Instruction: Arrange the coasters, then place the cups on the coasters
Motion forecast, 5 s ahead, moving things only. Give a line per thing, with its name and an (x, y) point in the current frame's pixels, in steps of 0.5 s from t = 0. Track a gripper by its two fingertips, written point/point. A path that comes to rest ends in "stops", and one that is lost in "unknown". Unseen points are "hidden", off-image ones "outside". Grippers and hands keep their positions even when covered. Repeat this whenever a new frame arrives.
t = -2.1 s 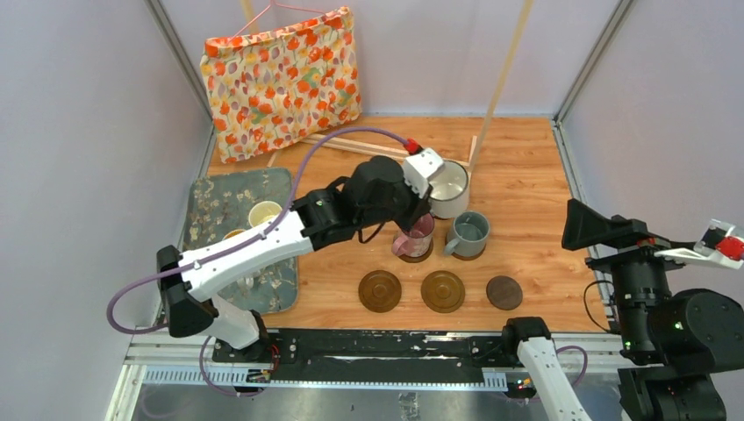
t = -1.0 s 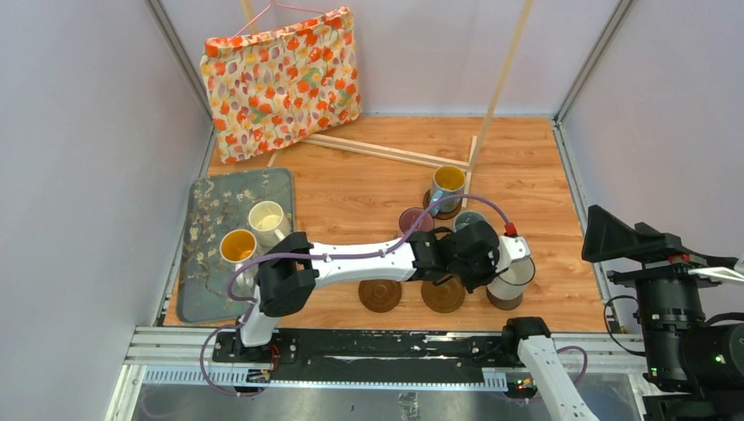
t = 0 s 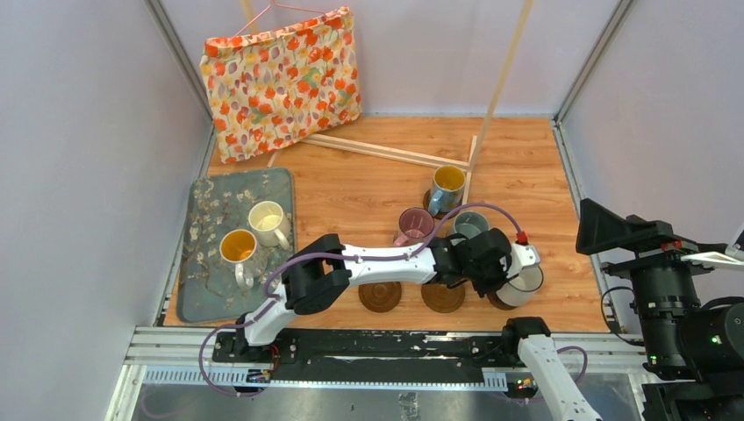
robot's right gripper: (587, 197)/(631, 212) (583, 196)/(626, 210) (581, 194)/(624, 209) (579, 194)/(621, 209) (580, 196)/(622, 211) (580, 197)/(622, 213) (581, 201)/(622, 216) (577, 201)/(618, 216) (573, 201)/(613, 215) stops

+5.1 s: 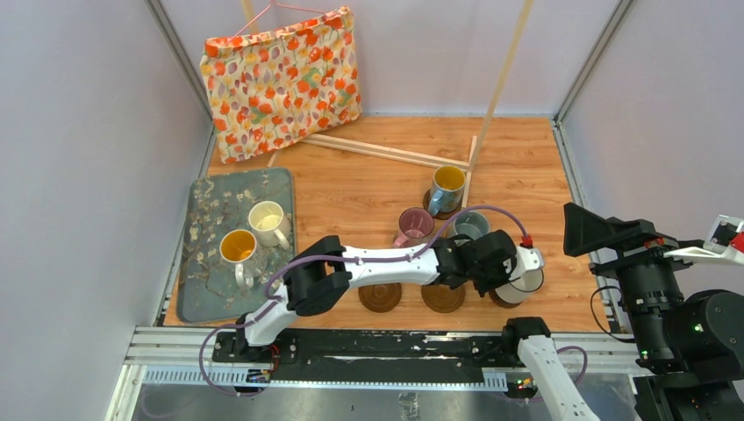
robot's left gripper: (498, 283)/(500, 287) (498, 286)/(499, 290) (497, 286)/(499, 290) (497, 286)/(498, 290) (496, 286)/(497, 289) (494, 282)/(497, 292) (486, 260)/(499, 292) (434, 229)/(458, 258) (345, 217)/(381, 228) (279, 236)/(315, 229) (269, 243)/(290, 232)
robot's right gripper: (570, 202)/(610, 215) (570, 202)/(610, 215) (567, 201)/(607, 215) (563, 202)/(602, 214) (560, 202)/(599, 214) (559, 201)/(597, 214) (550, 200)/(587, 214) (534, 198)/(571, 213) (520, 194)/(556, 209) (513, 194)/(548, 208) (512, 196)/(548, 209)

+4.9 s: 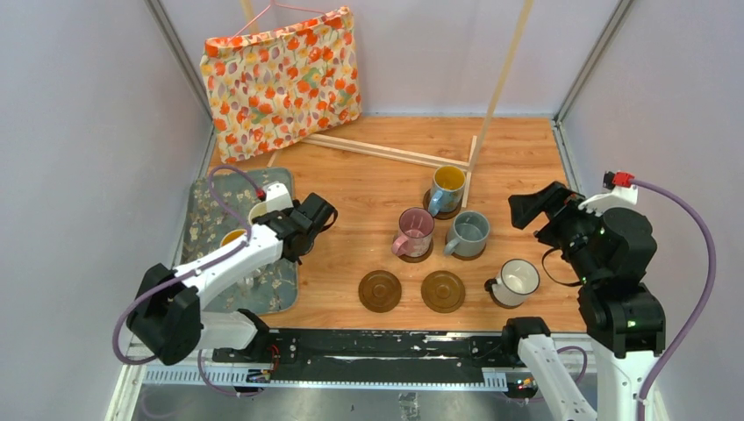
cream mug: (269, 223) (269, 223) (269, 223) (269, 223) (272, 215) (299, 195) (345, 190) (392, 214) (423, 251) (438, 276) (443, 286)
robot's left gripper: (269, 241)/(293, 230) (273, 245)/(287, 236) (277, 244)/(287, 237) (279, 239)/(283, 237) (279, 232)/(283, 230) (297, 215)/(302, 215) (335, 210)/(340, 212) (373, 229)/(377, 232) (402, 262)/(405, 267) (415, 283)/(417, 288) (421, 289)/(423, 294)

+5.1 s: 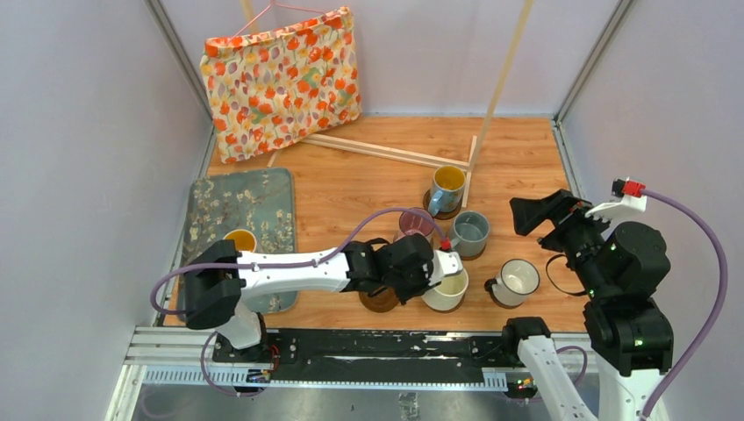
robot's left gripper: (422, 289)/(423, 295) (426, 288)/(428, 293) (426, 292)/(428, 296) (427, 292)/(429, 296) (427, 289)/(430, 297) (427, 284)/(433, 298) (427, 279)/(437, 299) (429, 271)/(441, 299) (411, 251)/(432, 281) (334, 221)/(370, 229) (275, 228)/(311, 220)

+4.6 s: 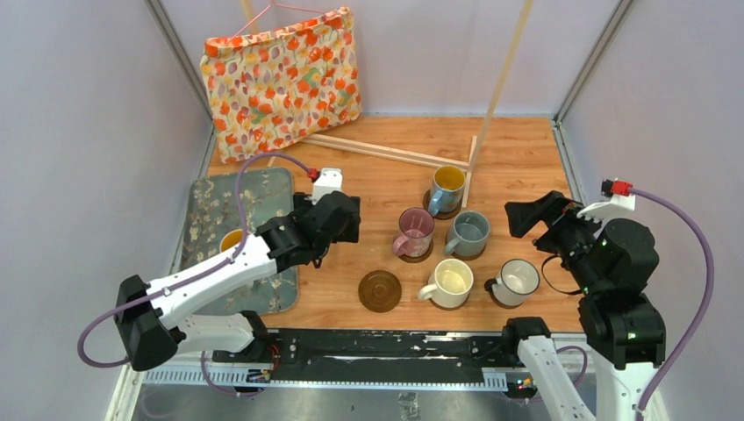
patterned white mug with orange interior: (242, 254) hidden hidden hidden hidden (248, 247) (249, 245) hidden hidden (314, 221) (344, 242)
robot's left gripper: (315, 219)/(351, 222) (266, 232)/(301, 222) (227, 253)/(261, 233) (231, 271)/(262, 250) (253, 264)/(284, 246) (260, 257)/(272, 248) (262, 254)/(267, 251) (266, 246)/(272, 244) (277, 239)/(282, 237) (310, 239)/(316, 239) (335, 257)/(341, 259)
robot's right gripper: (509, 202)/(543, 212) (505, 207)/(541, 215) (498, 212)/(534, 220) (498, 213)/(533, 220) (498, 213)/(533, 220) (498, 214)/(533, 221) (498, 215)/(533, 222) (498, 215)/(533, 222) (497, 215)/(532, 222) (497, 213)/(531, 221) (495, 207)/(530, 215)

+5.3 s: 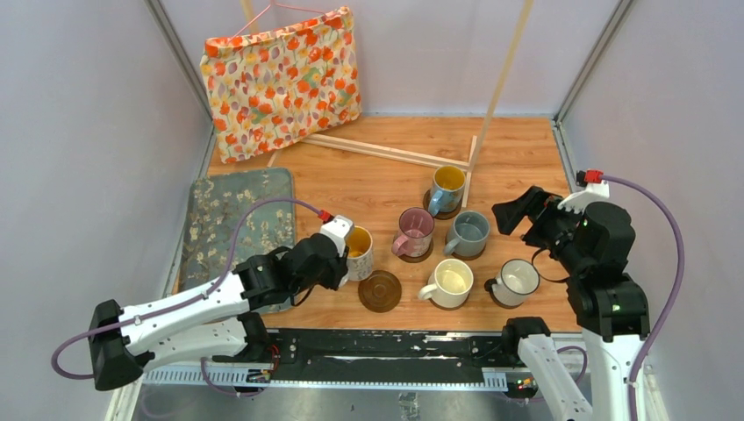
patterned white mug with orange interior: (355, 255) (378, 280) (385, 283) (384, 281) stops
robot's left gripper: (342, 266)/(347, 269) (361, 288)/(365, 292) (368, 290)/(372, 295) (368, 289)/(372, 294) (366, 290)/(370, 295) (365, 290)/(369, 295) (365, 290)/(369, 295) (365, 291)/(368, 296) (358, 286)/(372, 300) (352, 276)/(378, 302) (360, 250)/(390, 273)

